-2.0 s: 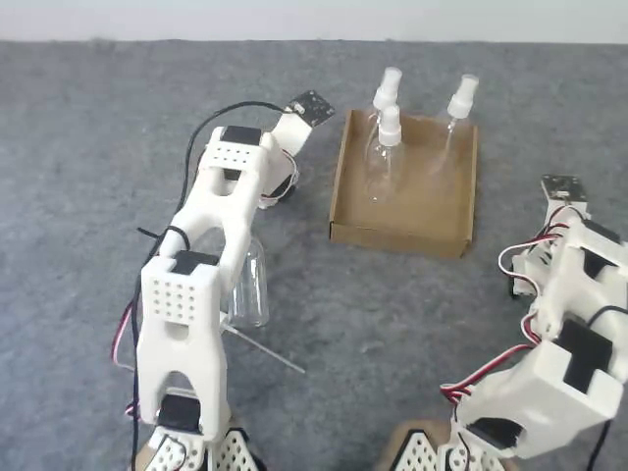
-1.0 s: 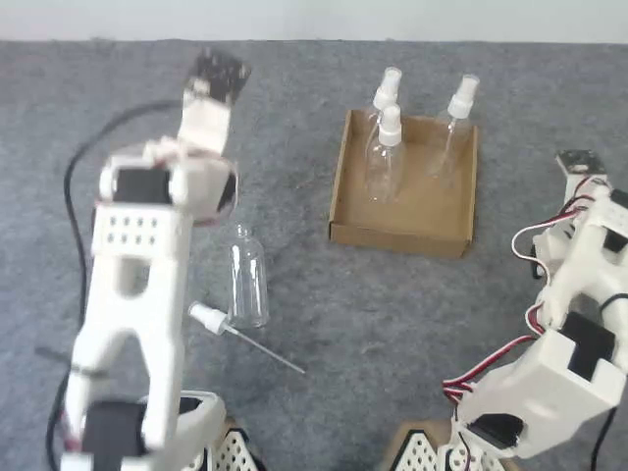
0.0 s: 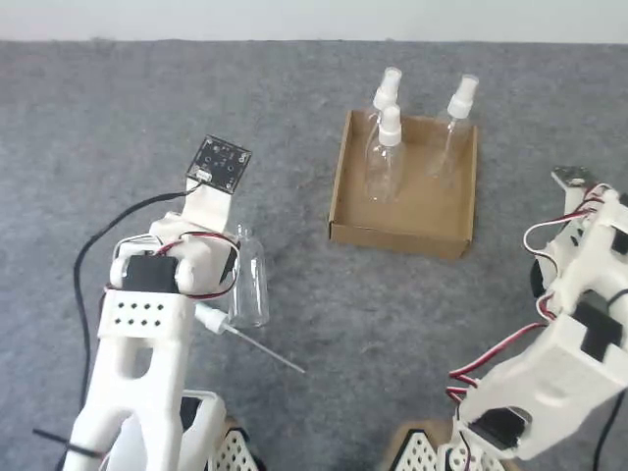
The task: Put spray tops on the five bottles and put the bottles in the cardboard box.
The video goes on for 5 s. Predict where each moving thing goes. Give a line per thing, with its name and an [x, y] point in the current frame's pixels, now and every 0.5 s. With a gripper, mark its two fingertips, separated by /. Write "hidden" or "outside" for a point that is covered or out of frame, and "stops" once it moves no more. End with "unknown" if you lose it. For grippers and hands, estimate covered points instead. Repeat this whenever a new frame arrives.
clear plastic bottle: hidden hidden hidden hidden [257, 251] [261, 251] [264, 250] [266, 251] stops
white spray top with tube: hidden hidden hidden hidden [180, 155] [203, 170] [226, 184] [237, 193] [248, 201] [259, 210] [259, 215]
left gripper: [190, 263]/[206, 269] [188, 257]/[204, 263] [170, 200]/[190, 201] [151, 144]/[176, 140] [132, 87]/[162, 79] [164, 107]/[192, 100] [195, 128]/[222, 122] [202, 139]/[227, 136] [209, 150]/[233, 150] [216, 161]/[238, 165] [219, 156]/[248, 162]
right gripper: [536, 295]/[567, 287] [519, 249]/[555, 241] [424, 255]/[460, 237] [328, 262]/[364, 233] [233, 268]/[269, 229] [235, 271]/[271, 229] [237, 275]/[273, 230] [239, 271]/[277, 228] [242, 267]/[281, 226] stops

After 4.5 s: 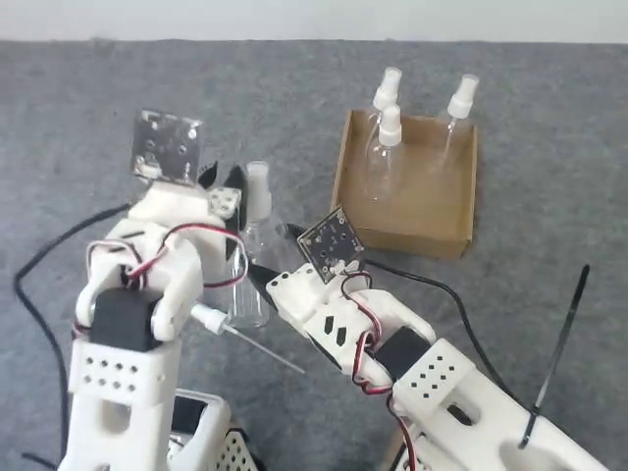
clear plastic bottle: [271, 251] [271, 252] [271, 253] [272, 242] [276, 212] [280, 183] [281, 206] [329, 199] [390, 180] [438, 166] [437, 173]
white spray top with tube: [259, 210] [259, 215] [260, 221] [262, 209] [265, 173] [269, 137] [287, 178] [340, 173] [400, 152] [448, 137] [447, 144]
left gripper: [216, 161]/[238, 165] [219, 156]/[248, 162] [223, 151]/[258, 159] [227, 159]/[268, 172] [234, 186]/[280, 208] [241, 212]/[291, 245] [249, 216]/[298, 256] [235, 215]/[278, 244] [215, 215]/[252, 229] [198, 214]/[231, 216] [198, 214]/[231, 216]
right gripper: [245, 263]/[286, 225] [245, 264]/[286, 227] [244, 264]/[286, 228] [245, 252]/[287, 219] [249, 219]/[291, 193] [252, 187]/[296, 167] [256, 202]/[300, 185] [306, 193]/[350, 180] [369, 174]/[410, 168] [418, 161]/[458, 159] [416, 166]/[456, 165]

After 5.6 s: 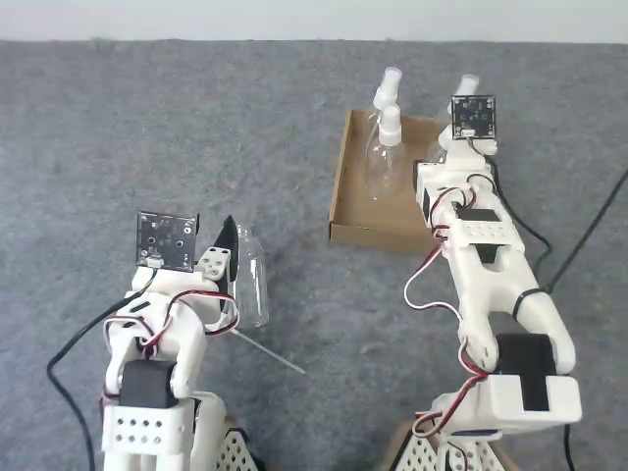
clear plastic bottle: [437, 175] [436, 176] hidden hidden hidden hidden [455, 189] stops
white spray top with tube: [446, 145] [446, 146] hidden hidden [472, 163] stops
clear plastic bottle: [248, 278] [248, 278] [248, 278] [248, 278] [248, 278] [248, 278] [248, 278] hidden hidden hidden [469, 260]
left gripper: [198, 214]/[231, 216] [198, 214]/[231, 216] [198, 214]/[231, 216] [198, 214]/[231, 216] [198, 214]/[231, 216] [138, 206]/[178, 204] [87, 204]/[132, 200] [72, 231]/[118, 222] [57, 258]/[103, 245] [129, 280]/[175, 277] [173, 296]/[218, 298]
right gripper: [415, 167]/[455, 166] [414, 168]/[456, 167] [412, 176]/[465, 173] [409, 184]/[473, 180] [416, 177]/[477, 173] [355, 189]/[416, 173] [300, 208]/[358, 183] [268, 250]/[315, 228] [236, 292]/[273, 274] [299, 276]/[334, 257] [429, 282]/[464, 265]

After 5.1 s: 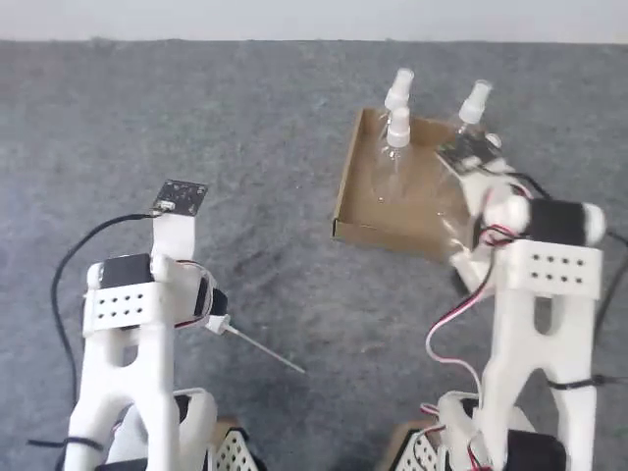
clear plastic bottle: [469, 260] [537, 289] [547, 292] [548, 293] [548, 293] [551, 291] [557, 285] hidden hidden [573, 309] hidden
white spray top with tube: [240, 337] [240, 337] [215, 352] [208, 358] [205, 362] [198, 337] [223, 288] [243, 289] [241, 291] [225, 287] [208, 282]
left gripper: [180, 299]/[224, 301] [180, 294]/[224, 292] [196, 312]/[224, 313] [201, 317]/[224, 320] [203, 319]/[224, 324] [204, 295]/[220, 301] [227, 248]/[243, 253] [247, 247]/[262, 252] [246, 249]/[261, 254] [232, 246]/[247, 251] [213, 235]/[229, 240]
right gripper: [457, 286]/[493, 268] [518, 313]/[552, 299] [526, 317]/[561, 304] [528, 319]/[563, 306] [529, 320]/[563, 307] [532, 317]/[566, 305] [538, 307]/[573, 298] [538, 303]/[572, 297] [543, 298]/[577, 291] [546, 285]/[579, 277] [540, 271]/[573, 263]

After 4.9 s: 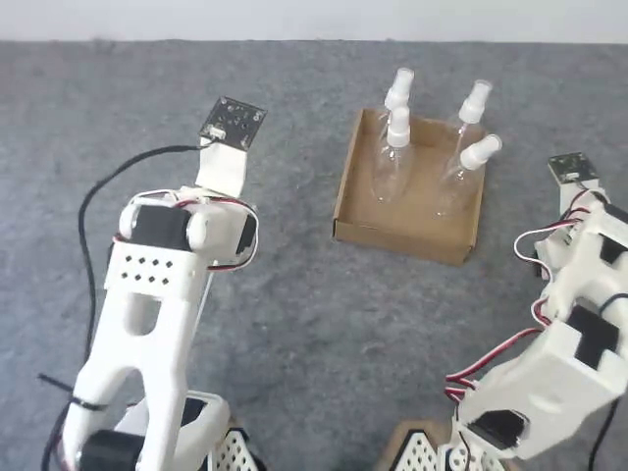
clear plastic bottle: hidden hidden hidden [591, 329] [586, 321] [482, 257] [343, 231] [271, 254] [263, 253] [268, 249] [268, 245]
white spray top with tube: [208, 282] [209, 282] [209, 283] [210, 283] [210, 283] [204, 253] [190, 208] [185, 161] [203, 158] [241, 198] [254, 216]
left gripper: [213, 235]/[229, 240] [213, 235]/[229, 240] [212, 235]/[228, 238] [212, 235]/[228, 238] [212, 235]/[228, 238] [202, 189]/[225, 190] [173, 136]/[204, 133] [149, 97]/[183, 90] [166, 101]/[197, 93] [218, 151]/[245, 146] [201, 145]/[244, 146]
right gripper: [538, 275]/[570, 267] [549, 254]/[583, 245] [567, 252]/[601, 240] [566, 316]/[591, 293] [561, 318]/[586, 295] [458, 258]/[494, 238] [322, 241]/[363, 214] [247, 268]/[285, 232] [235, 267]/[273, 230] [238, 258]/[276, 220] [240, 254]/[279, 219]

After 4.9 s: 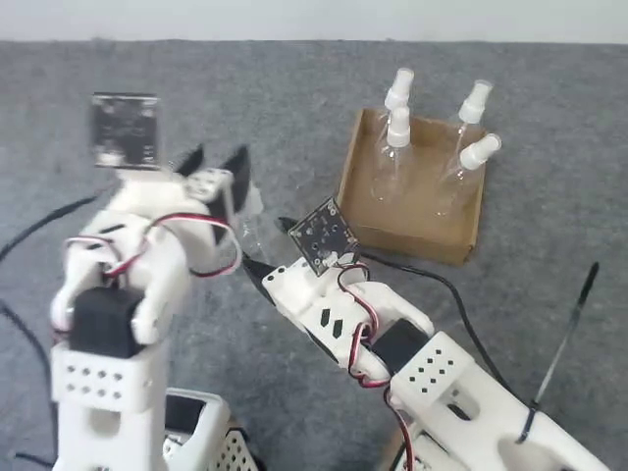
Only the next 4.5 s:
clear plastic bottle: [268, 245] [267, 244] [272, 213] [278, 183] [311, 183] [371, 181] [409, 183] [407, 188] stops
white spray top with tube: [254, 216] [252, 216] [257, 182] [261, 147] [307, 155] [374, 156] [412, 154] [410, 160] [408, 164] [410, 166]
left gripper: [202, 144]/[246, 144] [194, 150]/[237, 151] [214, 183]/[267, 203] [234, 216]/[297, 254] [237, 216]/[307, 246] [223, 210]/[277, 225] [204, 205]/[224, 208] [202, 206]/[208, 207] stops
right gripper: [240, 254]/[279, 219] [237, 252]/[280, 222] [242, 218]/[286, 193] [246, 184]/[292, 164] [281, 184]/[327, 163] [343, 180]/[388, 163] [385, 176]/[426, 166] [382, 181]/[423, 172] [380, 185]/[421, 176] [381, 186]/[427, 178]

